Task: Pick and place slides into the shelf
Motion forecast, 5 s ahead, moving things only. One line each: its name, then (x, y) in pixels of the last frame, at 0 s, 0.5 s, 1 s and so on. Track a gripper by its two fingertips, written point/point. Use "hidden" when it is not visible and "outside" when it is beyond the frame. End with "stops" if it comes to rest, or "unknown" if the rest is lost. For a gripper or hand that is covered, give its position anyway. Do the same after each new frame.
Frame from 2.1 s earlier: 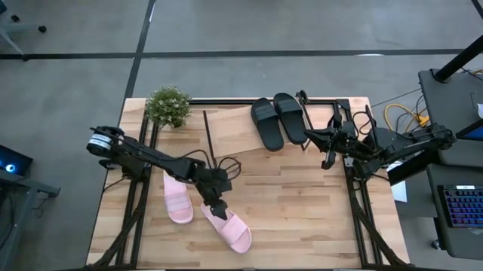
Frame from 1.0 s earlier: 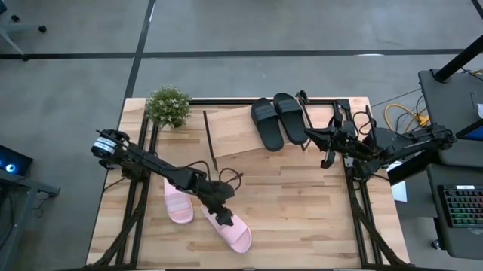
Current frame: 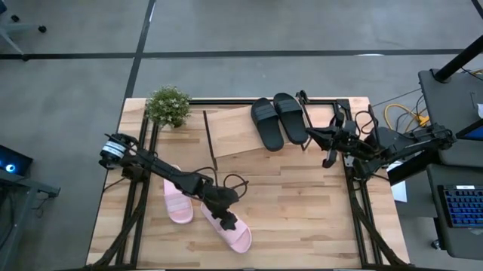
pink slide sandal: (227, 227) (228, 229) (230, 232) (245, 231) (258, 220) (252, 195) (246, 160) (241, 133) (241, 120) (241, 120) (242, 126)
robot's left gripper: (230, 223)/(235, 229) (232, 226)/(232, 227) (230, 231)/(230, 231) (244, 232)/(244, 232) (258, 220)/(258, 220) (248, 198)/(248, 198) (243, 156)/(243, 156) (238, 131)/(238, 131) (239, 117)/(239, 117) (240, 117)/(240, 117) (240, 127)/(240, 127)

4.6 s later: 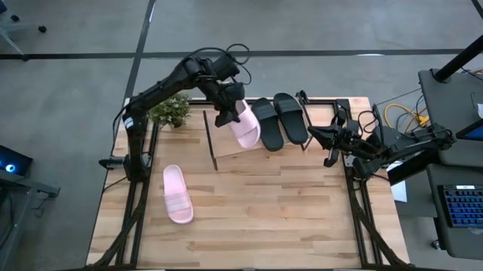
pink slide sandal: (241, 121) (242, 127) (243, 131) stops
robot's left gripper: (239, 120)/(239, 120) (240, 127)/(240, 127) stops

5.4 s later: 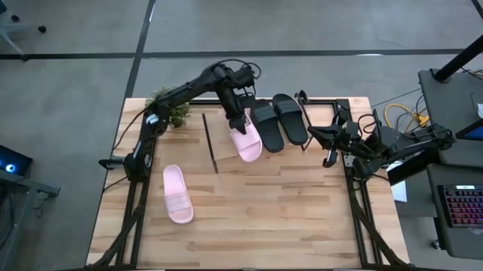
robot's left gripper: (244, 133)/(244, 133) (246, 133)/(246, 133) (248, 129)/(249, 132) (247, 125)/(249, 131) (241, 115)/(242, 123) (225, 96)/(225, 106) (203, 86)/(204, 89) (187, 74)/(188, 75) (162, 85)/(163, 86) (167, 117)/(167, 118) (178, 133)/(178, 133)

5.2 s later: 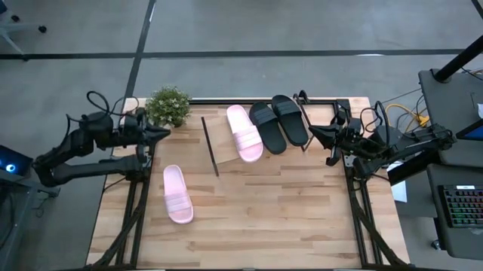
robot's left gripper: (178, 132)/(178, 132) (185, 127)/(185, 128) (174, 129)/(175, 129) (193, 138)/(193, 139) (189, 157)/(189, 158) (185, 177)/(185, 178) (181, 201)/(181, 201) (172, 197)/(176, 206) (172, 197)/(179, 210) (171, 201)/(177, 212) (173, 201)/(178, 211)

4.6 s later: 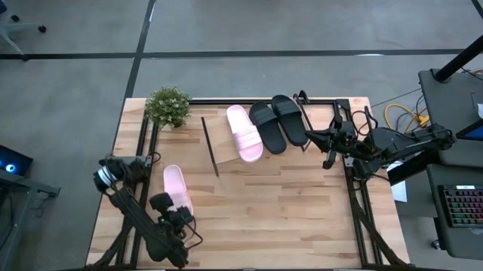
pink slide sandal: (177, 195) (177, 193) (176, 191) (176, 190) (174, 192) (174, 194) (177, 196) (182, 199) (187, 201) (189, 204) (195, 207)
robot's left gripper: (171, 201)/(176, 212) (173, 199)/(178, 209) (169, 194)/(175, 203) (168, 193)/(174, 200) (170, 200)/(170, 201) (168, 200)/(168, 200) (174, 201)/(174, 201) (176, 201)/(176, 201) (180, 196)/(180, 196) (178, 195)/(178, 195) (184, 200)/(184, 200)

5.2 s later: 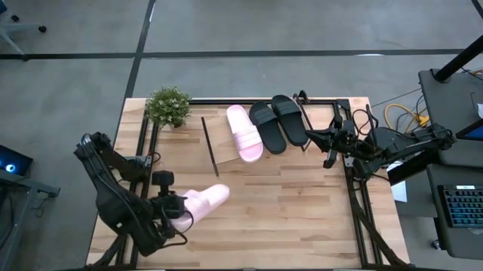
pink slide sandal: (198, 209) (220, 193) (240, 152) (247, 127) (257, 112) (259, 108) (258, 109) (256, 119) (224, 100) (191, 74) (189, 77)
robot's left gripper: (187, 199)/(187, 199) (206, 186)/(206, 186) (223, 154)/(223, 154) (227, 132)/(227, 132) (249, 118)/(249, 118) (248, 117)/(248, 117) (247, 114)/(247, 114) (243, 125)/(243, 125) (206, 103)/(206, 103) (162, 71)/(162, 71) (184, 83)/(184, 83)
robot's right gripper: (305, 132)/(305, 132) (305, 132)/(305, 132) (305, 132)/(305, 132) (305, 132)/(305, 132) (307, 131)/(307, 131) (316, 126)/(316, 126) stops

